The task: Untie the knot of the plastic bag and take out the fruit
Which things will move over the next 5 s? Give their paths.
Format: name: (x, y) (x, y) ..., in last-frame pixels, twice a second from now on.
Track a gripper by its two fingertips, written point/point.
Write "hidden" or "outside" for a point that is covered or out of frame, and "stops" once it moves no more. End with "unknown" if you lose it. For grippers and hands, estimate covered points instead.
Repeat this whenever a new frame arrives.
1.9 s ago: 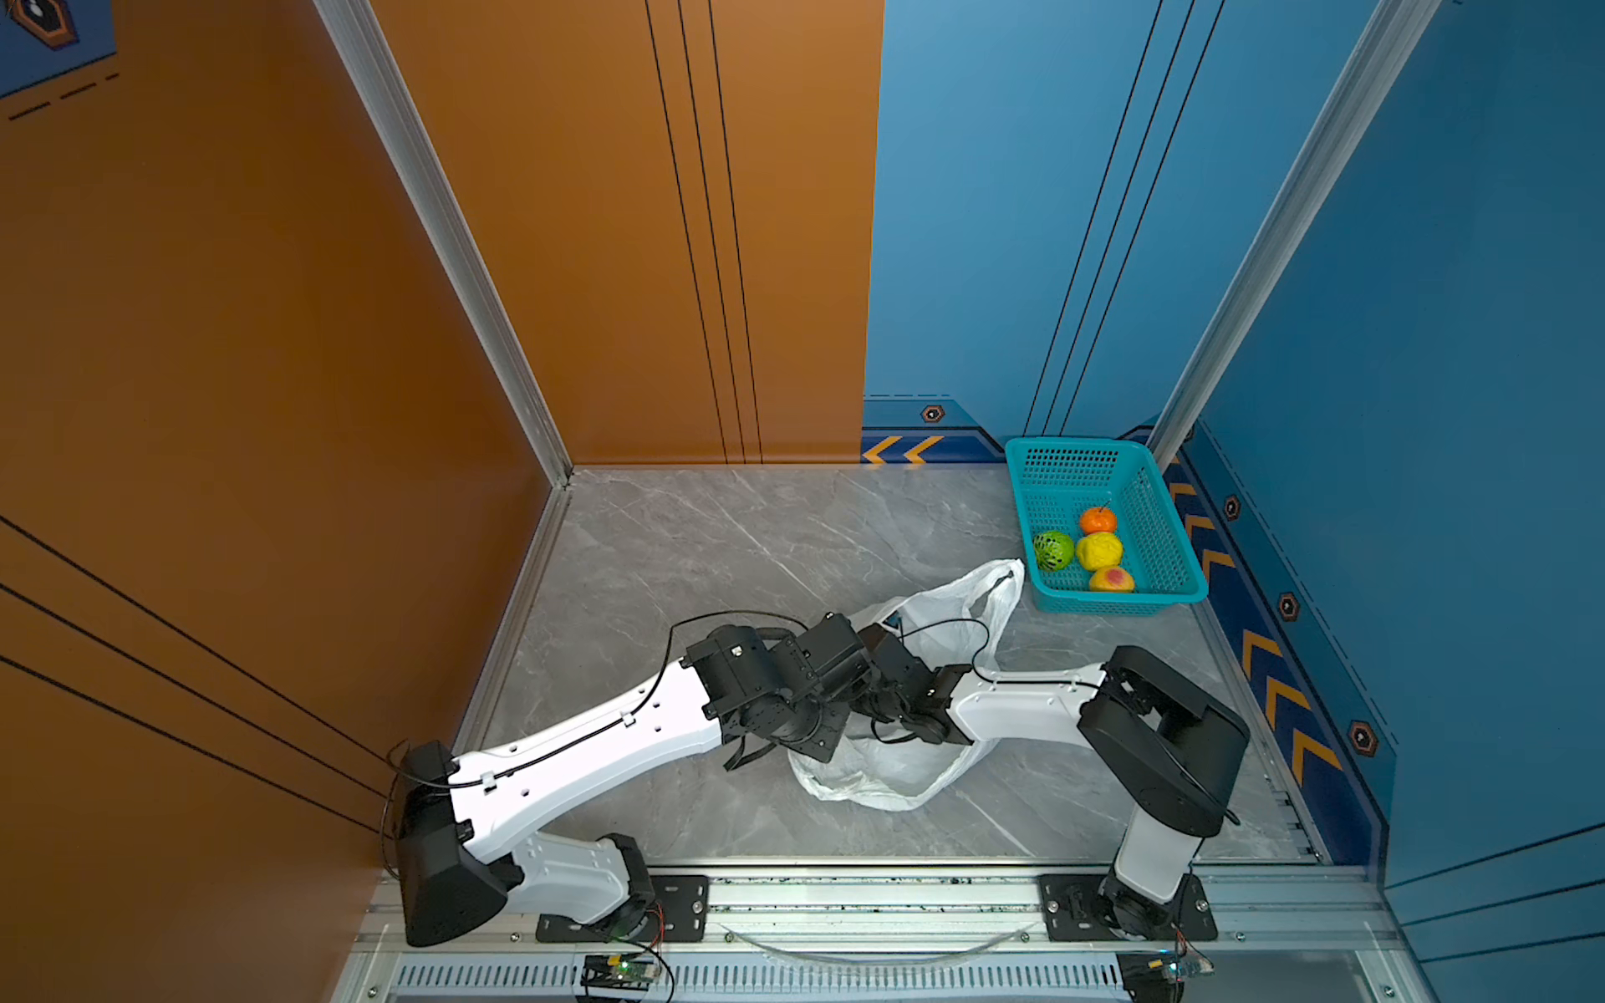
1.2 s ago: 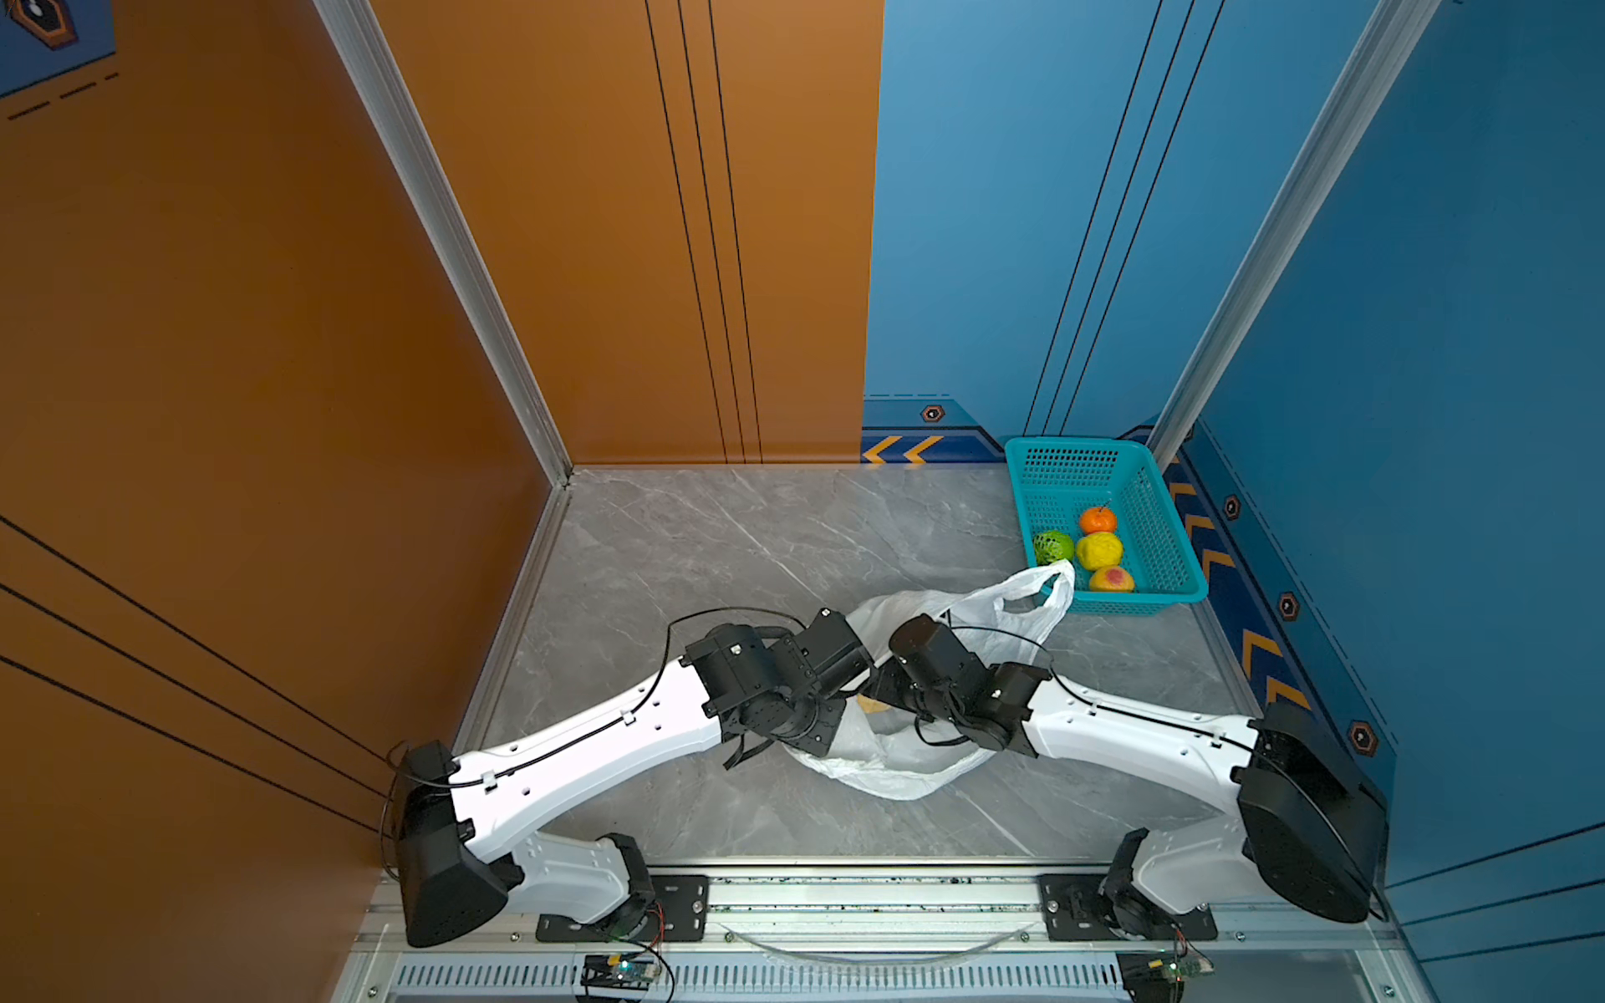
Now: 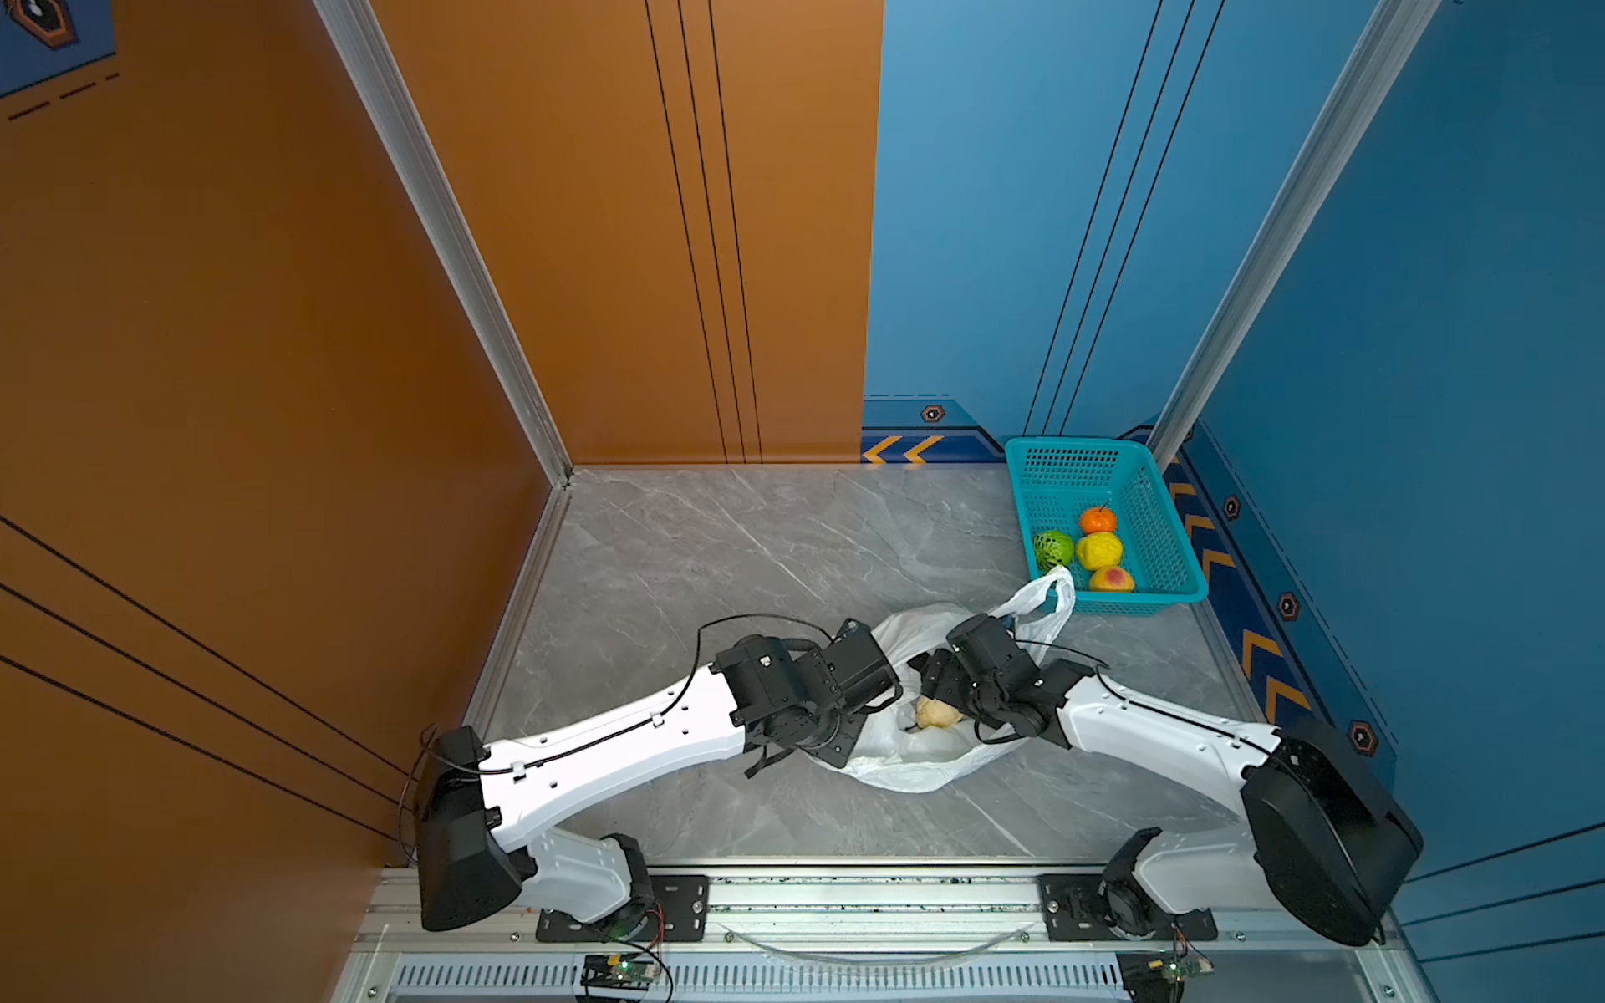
beige round fruit: (938, 712) (941, 716) (942, 713) (967, 650) (1033, 557) (1070, 517) stops
robot's left gripper: (830, 727)/(830, 727) (833, 730)/(833, 730) (829, 726)/(829, 726) (824, 714)/(824, 714) (825, 713)/(825, 713) (819, 705)/(819, 705) (817, 703)/(817, 703) (813, 695)/(813, 695) (812, 683)/(812, 683) stops
robot's right gripper: (923, 676)/(971, 699) (933, 692)/(977, 713) (925, 692)/(962, 705) (946, 648)/(982, 663) (1033, 506)/(1066, 529) (1072, 495)/(1098, 521) (1053, 488)/(1092, 523) (1030, 471)/(1084, 502) (933, 614)/(994, 618) (892, 709)/(954, 700) (892, 678)/(948, 684)

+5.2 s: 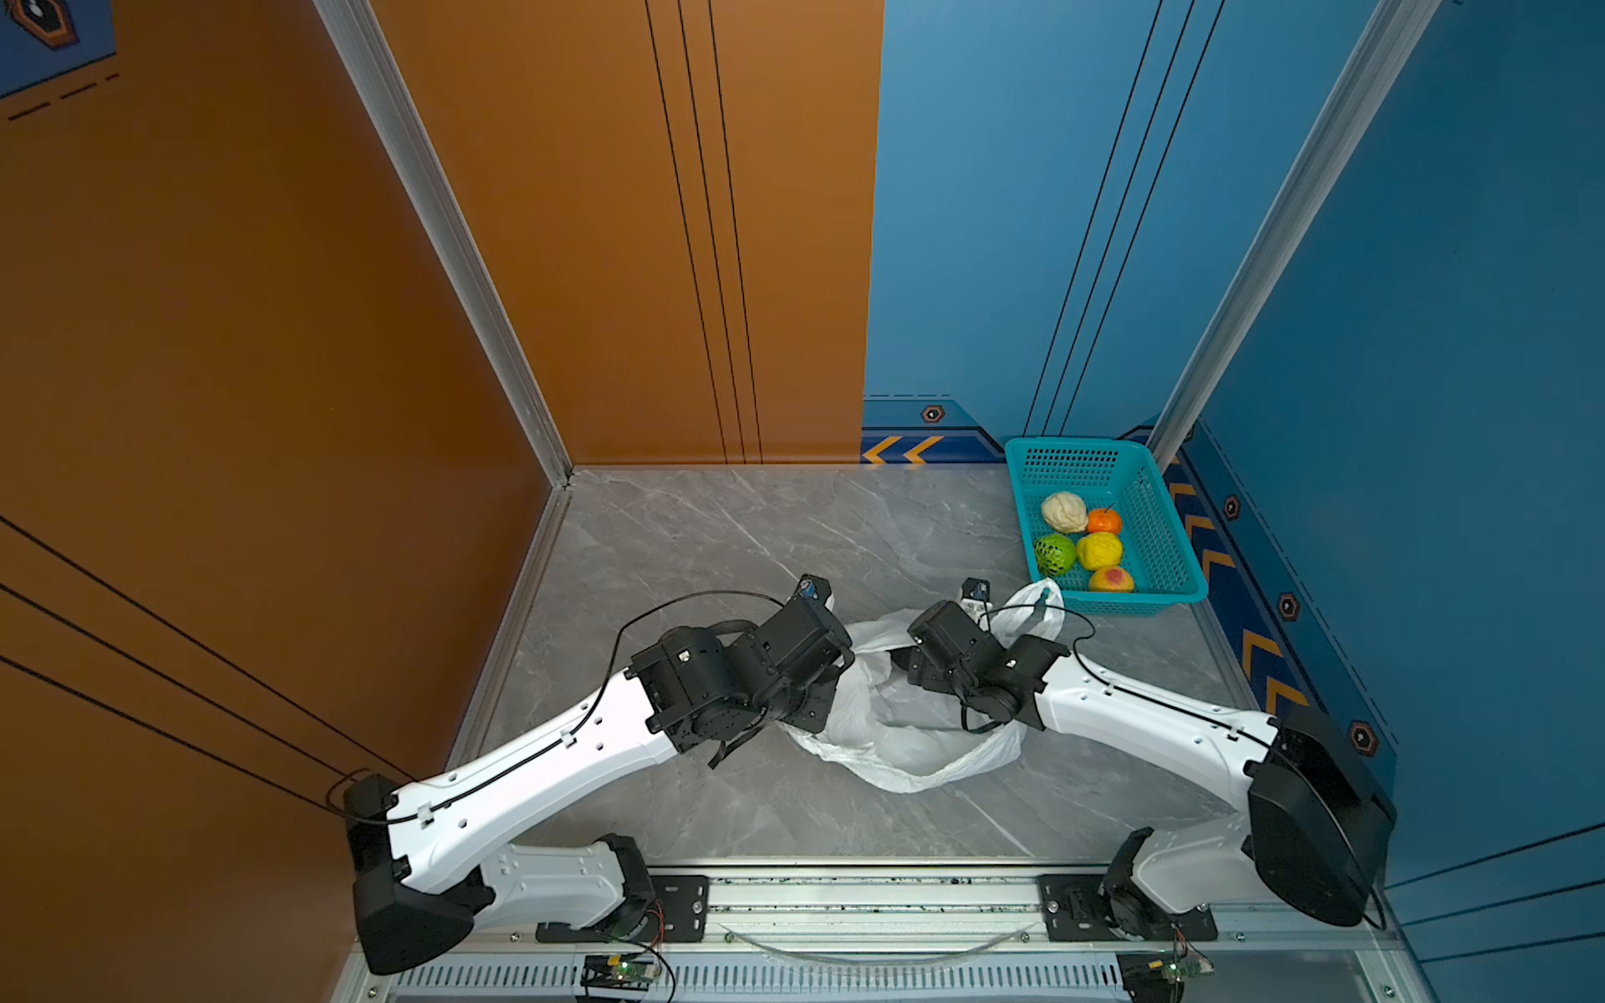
white plastic bag: (918, 695) (927, 696) (934, 697) (936, 697) (938, 697) (938, 699) (946, 686) stops
robot's left gripper: (815, 681)/(815, 681) (820, 695)/(820, 695) (834, 688)/(834, 688) (837, 686)/(837, 686) (833, 683)/(833, 683) (834, 683)/(834, 683) (849, 703)/(849, 703) (848, 726)/(848, 726) (860, 730)/(860, 730) (868, 729)/(868, 729) (876, 738)/(876, 738)
robot's right gripper: (920, 653)/(978, 664) (980, 625)/(1047, 644) (912, 681)/(978, 691) (892, 685)/(951, 701) (918, 683)/(979, 690) (901, 739)/(963, 734) (901, 661)/(961, 672) (908, 650)/(965, 672) (921, 632)/(955, 673) (913, 633)/(941, 673) (899, 620)/(920, 652)

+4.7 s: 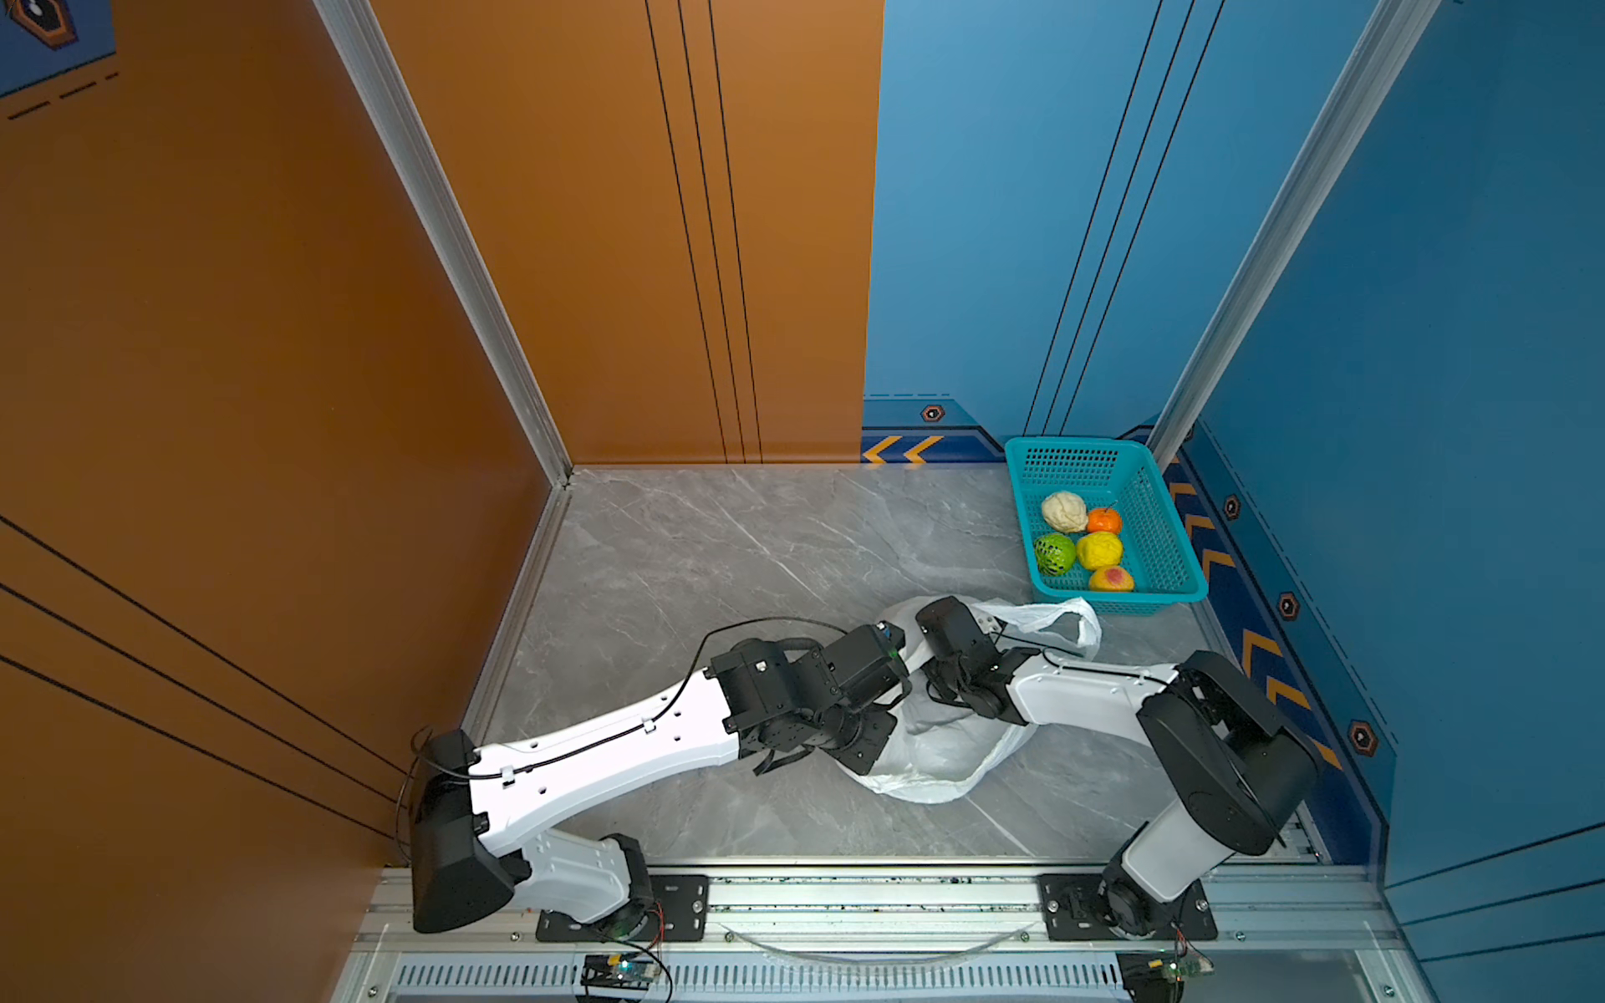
white plastic bag: (953, 695) (948, 685) (944, 682) (934, 675) (930, 675) (930, 675) (928, 676) stops
dark avocado: hidden hidden hidden (900, 667) (938, 657) (997, 586) (1065, 530) (1072, 560) (1086, 577) stops
robot's left gripper: (871, 735)/(871, 735) (871, 743)/(871, 743) (854, 726)/(854, 726) (838, 703)/(838, 703) (832, 694)/(832, 694) (832, 694)/(832, 694) (829, 692)/(829, 692) (818, 689)/(818, 689) (818, 691)/(818, 691) (819, 689)/(819, 689) (826, 679)/(826, 679)
robot's right gripper: (907, 624)/(935, 665) (900, 622)/(914, 644) (909, 626)/(926, 649) (908, 656)/(928, 677) (948, 656)/(972, 676) (1008, 569)/(1027, 594) (1088, 508)/(1101, 536) (1081, 543)/(1100, 573) (1089, 521)/(1129, 568) (1052, 529)/(1113, 564) (914, 643)/(984, 638)

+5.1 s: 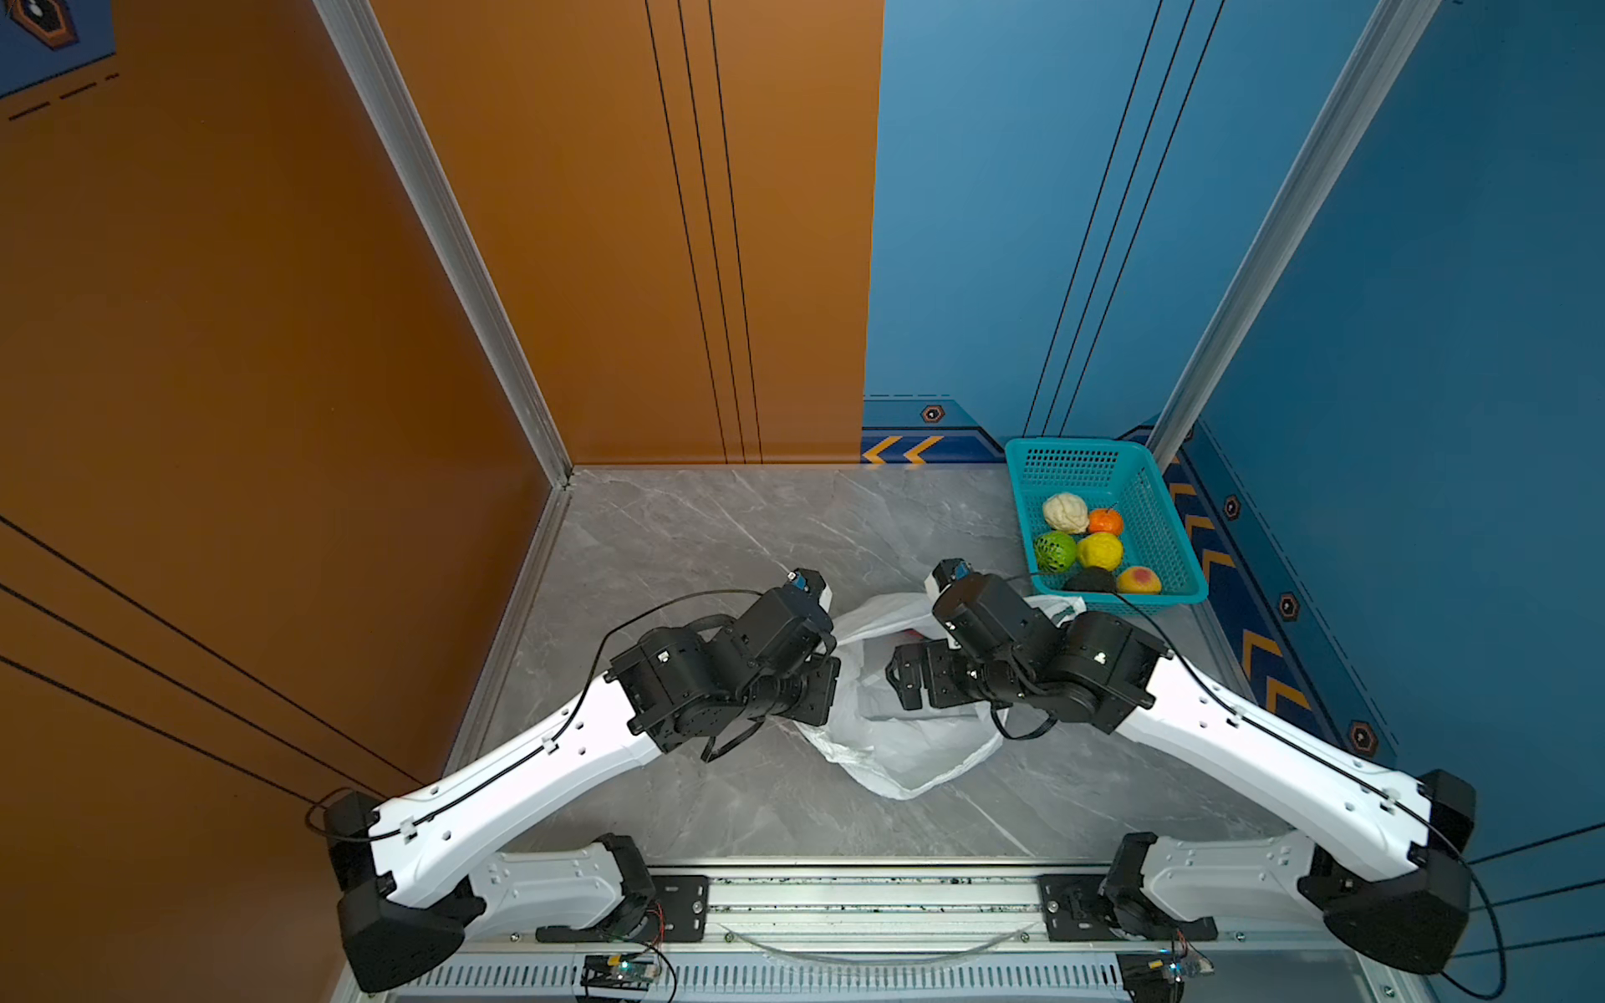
robot's left gripper: (827, 680)/(827, 680) (829, 683)/(829, 683) (820, 698)/(820, 698) (822, 693)/(822, 693) (820, 689)/(820, 689) (820, 689)/(820, 689) (829, 697)/(829, 697) (837, 711)/(837, 711) (864, 737)/(864, 737) (864, 741)/(864, 741) (849, 746)/(849, 746)
robot's right gripper: (890, 673)/(958, 662) (853, 703)/(913, 687) (907, 631)/(972, 628) (899, 653)/(965, 644) (875, 730)/(939, 705) (889, 730)/(952, 712) (873, 686)/(933, 673) (904, 640)/(966, 637) (914, 644)/(975, 644) (919, 649)/(959, 650) (907, 648)/(933, 649)

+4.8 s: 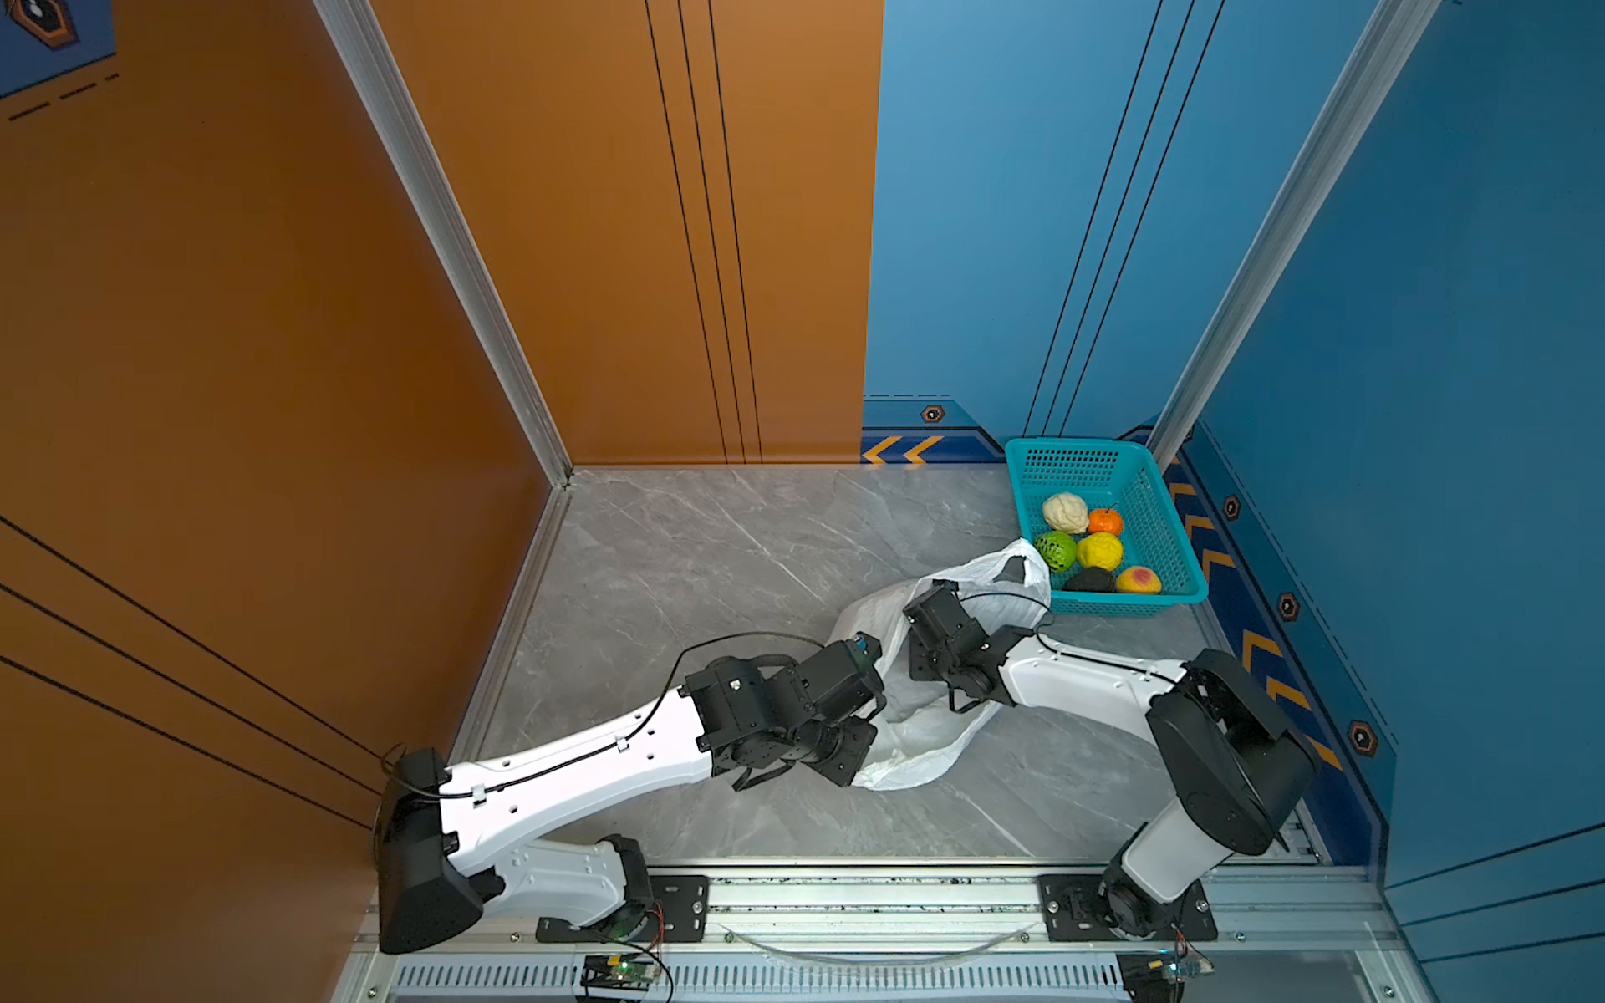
white plastic bag: (933, 670) (931, 665) (928, 664) (918, 671) (917, 676) (922, 689) (926, 707) (920, 718) (918, 718) (918, 695) (892, 696)
green avocado: hidden hidden hidden (920, 629) (925, 632) (923, 638) (909, 652) (894, 670) (889, 671) (886, 664) hidden
robot's left gripper: (855, 745)/(855, 745) (843, 737)/(843, 737) (842, 733)/(842, 733) (800, 684)/(865, 718) (855, 627)/(915, 665) (883, 626)/(883, 626) (868, 663)/(868, 663) (835, 633)/(875, 655) (864, 637)/(864, 637) (860, 626)/(860, 626) (813, 639)/(813, 639)
robot's right gripper: (917, 649)/(943, 649) (897, 656)/(925, 656) (917, 641)/(962, 645) (904, 671)/(957, 672) (917, 674)/(975, 681) (918, 689)/(976, 694) (932, 706)/(993, 707) (870, 721)/(929, 713) (892, 721)/(956, 720) (910, 656)/(980, 659) (857, 686)/(922, 681)

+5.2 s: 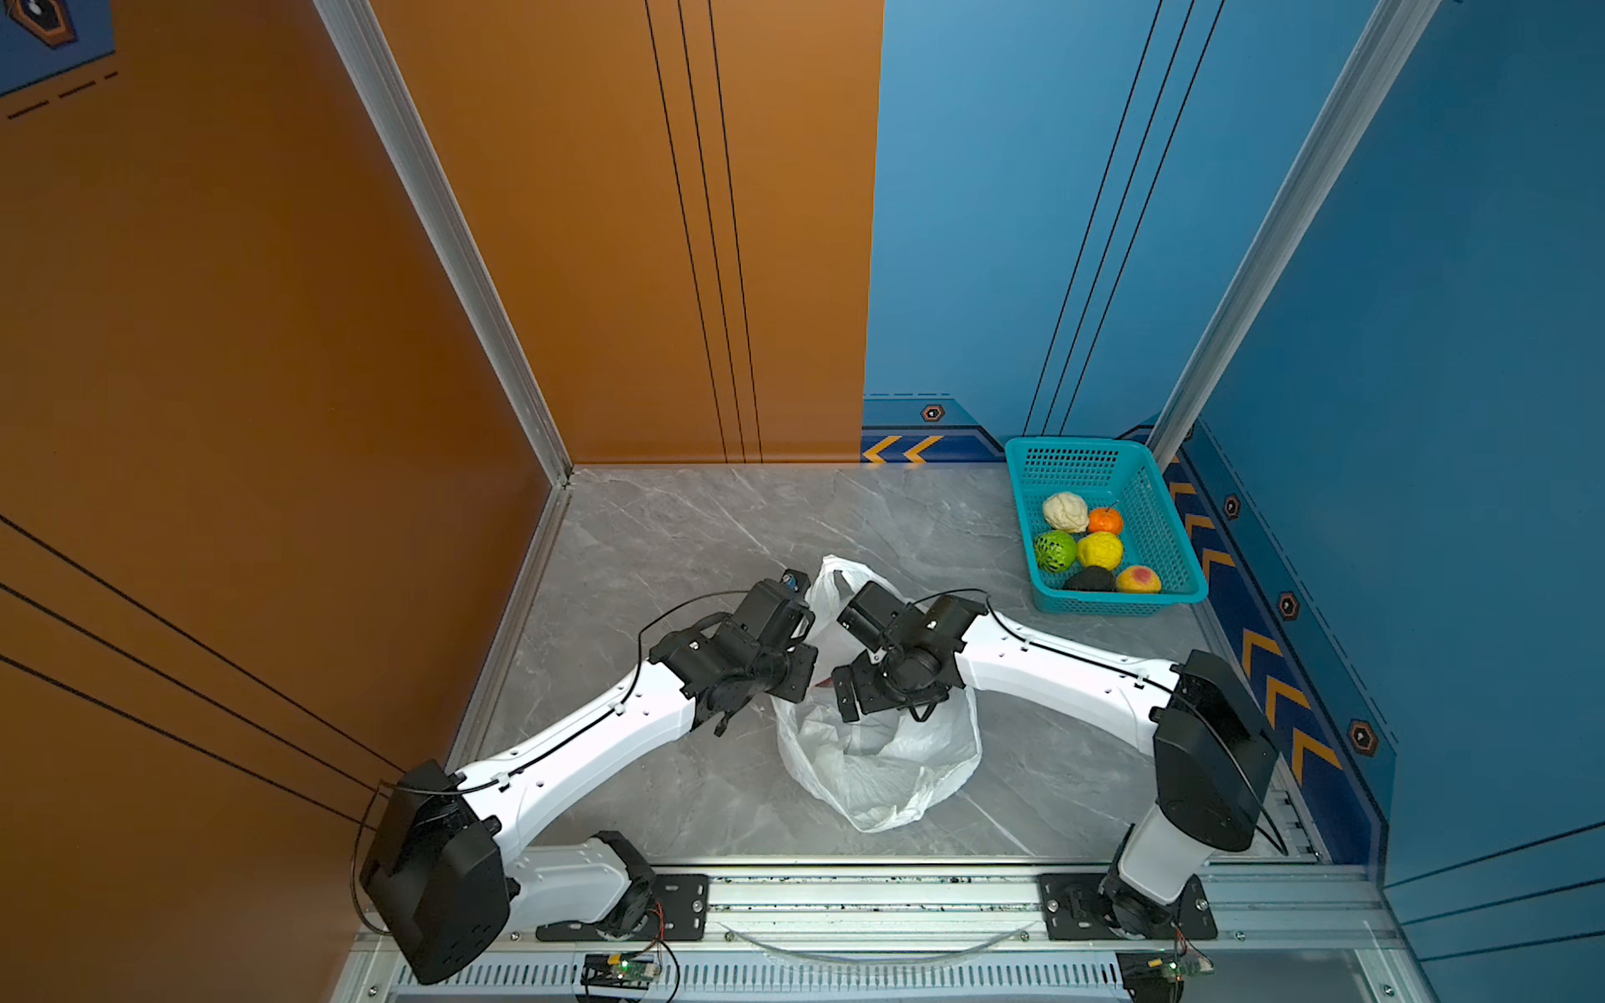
white plastic bag: (875, 705) (875, 697) (870, 679) (864, 661) (869, 657) (878, 657) (883, 657) (884, 652) (891, 655) (907, 668) (922, 682)
green avocado: hidden hidden hidden hidden hidden hidden (850, 612) (850, 612) (862, 617) (890, 629) (919, 642)
red fruit: (835, 677) hidden hidden hidden hidden hidden hidden hidden hidden hidden (868, 680)
robot's left gripper: (798, 660)/(798, 660) (806, 656)/(806, 656) (804, 661)/(804, 661) (795, 663)/(795, 663) (749, 639)/(801, 655) (786, 577)/(845, 596) (818, 552)/(874, 574) (849, 571)/(853, 574) (845, 563)/(845, 563) (868, 614)/(868, 614) (840, 641)/(840, 641)
robot's right gripper: (842, 707)/(905, 695) (855, 676)/(918, 670) (848, 642)/(908, 650) (826, 623)/(884, 631) (878, 626)/(939, 617) (870, 637)/(931, 622) (884, 651)/(946, 637) (861, 654)/(921, 644) (923, 672)/(985, 658) (941, 656)/(1007, 646) (881, 724)/(942, 704)

